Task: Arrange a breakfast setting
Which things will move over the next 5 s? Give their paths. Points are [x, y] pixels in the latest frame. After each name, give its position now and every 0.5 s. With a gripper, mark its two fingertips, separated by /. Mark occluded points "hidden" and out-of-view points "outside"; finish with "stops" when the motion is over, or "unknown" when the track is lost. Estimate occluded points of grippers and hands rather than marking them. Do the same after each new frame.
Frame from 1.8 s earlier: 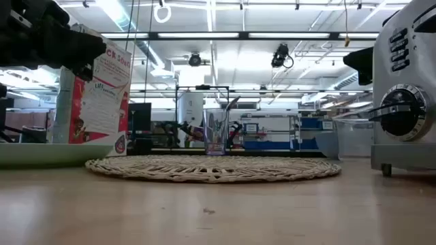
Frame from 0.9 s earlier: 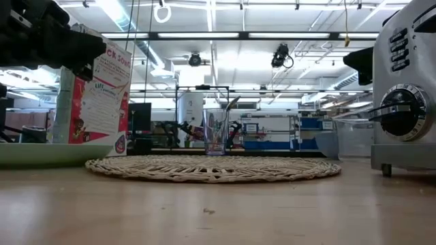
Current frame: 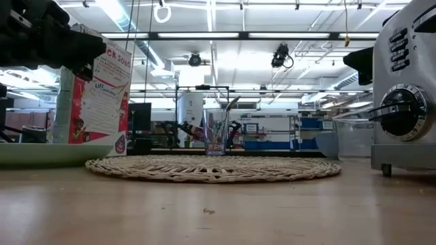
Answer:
robot's right gripper: [344, 59]/[341, 61] [344, 59]/[341, 61] [340, 23]/[338, 29] [336, 36]/[336, 41] [324, 60]/[327, 62] [304, 106]/[319, 108] [317, 133]/[328, 131] [318, 126]/[327, 124] [317, 131]/[331, 127] [322, 145]/[334, 142] [330, 144]/[331, 144]

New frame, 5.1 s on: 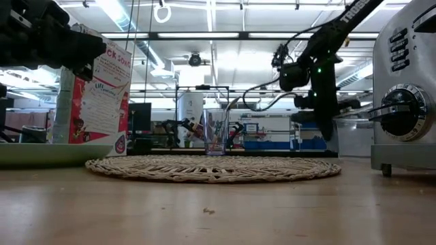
blue bowl: [345, 140] [322, 86] [264, 46] [225, 54] [216, 123] [222, 129] [228, 136] [231, 138] stops
robot's left gripper: [107, 47]/[101, 42] [107, 47]/[101, 42] [107, 47]/[101, 42] [107, 47]/[101, 42] [107, 47]/[101, 42] [107, 39]/[101, 31] outside outside [121, 12]/[132, 9] [111, 49]/[123, 49] [107, 62]/[113, 63]
robot's right gripper: [329, 140]/[330, 140] [303, 84]/[303, 84] [255, 36]/[255, 36] [232, 53]/[232, 53] [226, 126]/[226, 126] [239, 136]/[239, 136] [244, 135]/[240, 133] [243, 61]/[238, 64] [244, 13]/[248, 22] outside outside

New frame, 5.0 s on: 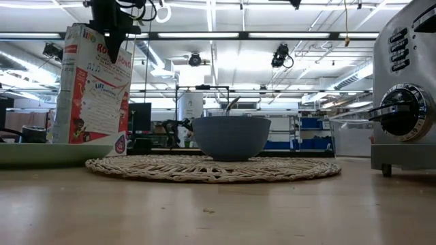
white and red cereal box: [94, 94] [120, 59] [144, 27] [155, 10] [162, 6] [188, 4] [213, 2] hidden hidden hidden hidden
robot's left gripper: [107, 62]/[113, 63] [117, 45]/[117, 45] outside outside outside outside outside outside outside outside outside
robot's right gripper: outside outside/[247, 7] outside/[226, 18] outside/[209, 23] outside/[206, 27] outside/[198, 17] outside outside outside outside outside

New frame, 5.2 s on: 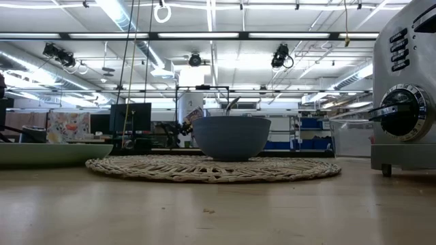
robot's left gripper: outside outside outside outside outside outside outside outside outside outside [187, 67]/[206, 52]

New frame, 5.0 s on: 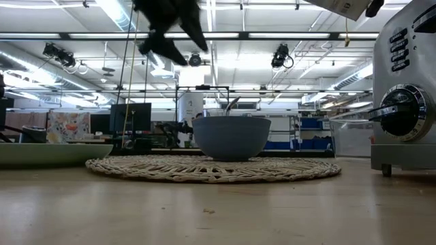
blue bowl: [231, 138] [231, 138] [223, 138] [215, 138] stops
white and red cereal box: [337, 2] [335, 2] [329, 2] [322, 5] [314, 17] [306, 30] [298, 44] [293, 55] [288, 53] [283, 49] [279, 45]
robot's left gripper: [187, 67]/[206, 52] [188, 123]/[212, 119] [167, 125]/[191, 126] [159, 100]/[181, 100] [135, 71]/[156, 69] [142, 45]/[163, 36] [143, 43]/[163, 33] [141, 41]/[160, 30] [150, 30]/[166, 13] stops
robot's right gripper: outside outside outside outside outside/[347, 6] [357, 4]/[346, 24] [346, 20]/[337, 37] [337, 23]/[329, 37] [334, 18]/[324, 30] [331, 18]/[321, 30] [326, 13]/[315, 25]

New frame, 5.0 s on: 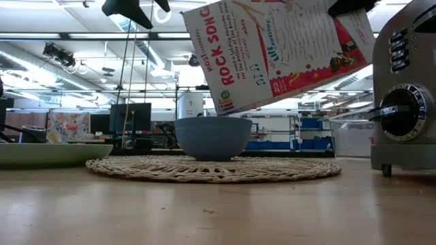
white and red cereal box: [279, 45] [281, 46] [280, 47] [272, 50] [270, 52] [280, 53] [284, 49] [276, 46] [269, 52] [262, 58] [258, 61]
robot's left gripper: [152, 30]/[167, 12] [151, 30]/[167, 11] [152, 29]/[168, 10] [153, 27]/[169, 8] [150, 18]/outside [150, 17]/outside [151, 16]/outside [151, 16]/outside [152, 15]/outside [158, 8]/outside outside
robot's right gripper: [326, 13]/[315, 25] [321, 16]/[311, 27] [326, 11]/[316, 23] [311, 14]/[303, 25] [310, 15]/[301, 27] [326, 10]/[316, 24] [331, 9]/[320, 23] [324, 10]/[315, 23] [324, 13]/[315, 25] [305, 25]/[298, 34] [302, 18]/[295, 30]

